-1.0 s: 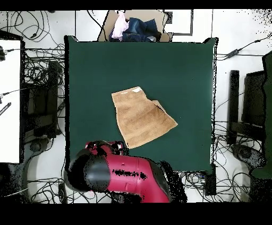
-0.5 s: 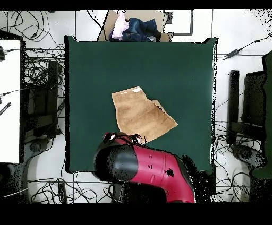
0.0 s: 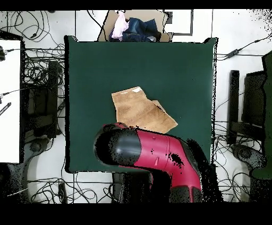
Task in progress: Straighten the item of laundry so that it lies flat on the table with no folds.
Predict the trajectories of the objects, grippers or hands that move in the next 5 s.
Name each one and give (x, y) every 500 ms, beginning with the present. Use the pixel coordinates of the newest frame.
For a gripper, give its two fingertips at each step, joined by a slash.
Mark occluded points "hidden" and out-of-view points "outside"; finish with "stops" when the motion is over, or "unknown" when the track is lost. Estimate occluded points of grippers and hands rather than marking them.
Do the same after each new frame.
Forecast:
robot gripper: (121, 128)/(128, 129) (126, 123)/(134, 124) (142, 119)/(150, 119) (152, 115)/(160, 116) (155, 111)/(162, 112) (155, 108)/(162, 109) (159, 108)/(163, 109) (164, 107)/(167, 107) (170, 98)/(172, 99) (181, 81)/(184, 82) (171, 87)/(178, 88)

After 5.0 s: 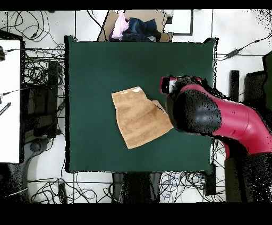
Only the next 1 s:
robot gripper: (170, 88)/(178, 89) (157, 103)/(165, 104) (155, 105)/(162, 105)

